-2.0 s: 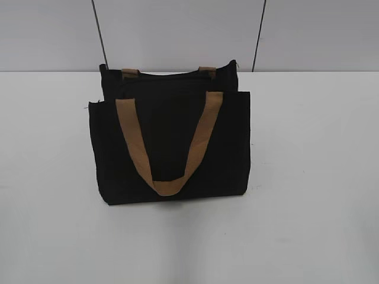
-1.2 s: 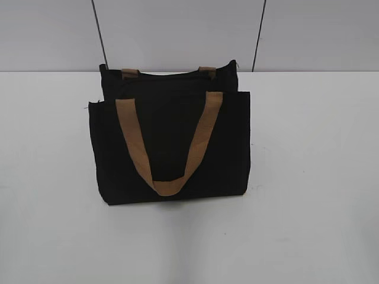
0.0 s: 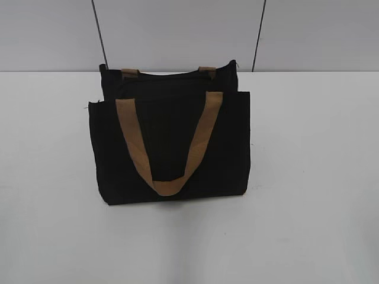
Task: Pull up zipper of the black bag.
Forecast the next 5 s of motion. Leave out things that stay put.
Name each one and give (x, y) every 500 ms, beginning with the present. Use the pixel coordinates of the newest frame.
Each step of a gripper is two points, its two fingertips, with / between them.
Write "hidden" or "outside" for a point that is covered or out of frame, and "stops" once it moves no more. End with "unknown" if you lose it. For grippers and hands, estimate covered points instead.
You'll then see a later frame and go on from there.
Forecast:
robot's left gripper: outside outside outside (11, 91)/(28, 97) (45, 131)/(74, 147) (86, 138)/(105, 154) (106, 123)/(123, 140) (113, 125)/(125, 138) (122, 133)/(126, 137) (123, 136)/(124, 137) (113, 117)/(114, 117)

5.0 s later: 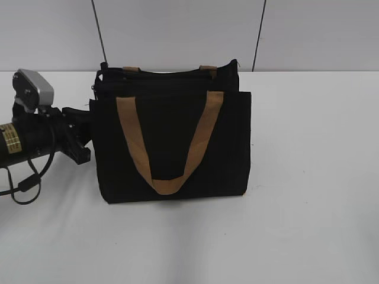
robot's left gripper: (115, 118)/(115, 118) (87, 81)/(88, 82) (73, 50)/(74, 51) (72, 54)/(73, 55) (72, 36)/(73, 37) stops
robot's right gripper: outside outside outside outside outside outside outside (340, 63)/(367, 48) (215, 55)/(237, 38) (121, 73)/(142, 55) (100, 99)/(121, 81)

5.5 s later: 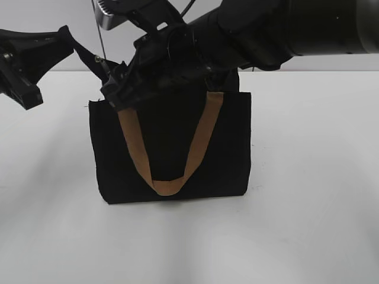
robot's left gripper: (72, 39)/(73, 40) (71, 41)/(72, 42) (71, 42)/(72, 43) (68, 36)/(69, 37) (57, 24)/(58, 25) (52, 27)/(54, 27) (52, 28)/(53, 29) (50, 36)/(55, 39) (9, 84)/(34, 87) outside/(18, 138) outside
robot's right gripper: (106, 94)/(126, 78) (112, 88)/(120, 82) (116, 83)/(116, 83) (133, 71)/(133, 71) (160, 80)/(160, 80) (198, 75)/(198, 75) (242, 67)/(242, 67) (229, 66)/(245, 61) (235, 57)/(261, 47) (302, 89)/(333, 87) outside

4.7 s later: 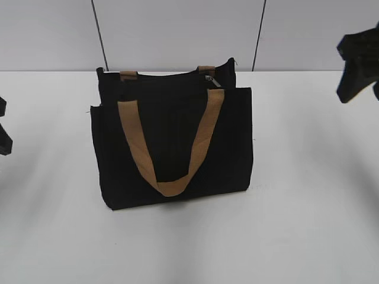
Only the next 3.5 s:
robot's left gripper: outside/(22, 145) outside outside outside stops
robot's right gripper: (341, 104)/(374, 103) outside outside stops

